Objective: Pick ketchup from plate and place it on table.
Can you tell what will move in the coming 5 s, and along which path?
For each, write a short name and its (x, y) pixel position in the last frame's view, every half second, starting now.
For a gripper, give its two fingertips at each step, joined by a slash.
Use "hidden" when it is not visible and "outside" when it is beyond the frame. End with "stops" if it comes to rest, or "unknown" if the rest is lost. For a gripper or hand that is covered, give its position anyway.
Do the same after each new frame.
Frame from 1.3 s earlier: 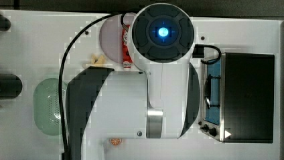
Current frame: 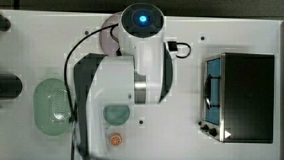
red ketchup bottle: hidden hidden hidden (127, 46) (129, 43) (130, 40) (131, 38) hidden hidden (163, 86) (156, 88)
gripper: (148, 77)/(127, 62) (143, 70)/(123, 64) (142, 51)/(123, 49) (138, 51)/(120, 51) (136, 50)/(121, 49) (132, 47)/(120, 47) (143, 45)/(129, 43) (155, 38)/(137, 33) (171, 66)/(153, 59) (172, 93)/(158, 86) (162, 97)/(150, 90)

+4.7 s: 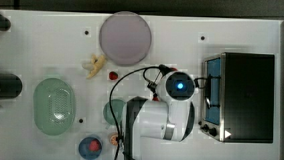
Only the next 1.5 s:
red ketchup bottle: (163, 86) (151, 89) (148, 94) (148, 94)
gripper: (170, 98)/(157, 91) (157, 97)/(144, 89) (157, 102)/(141, 92) (162, 93)/(145, 80)

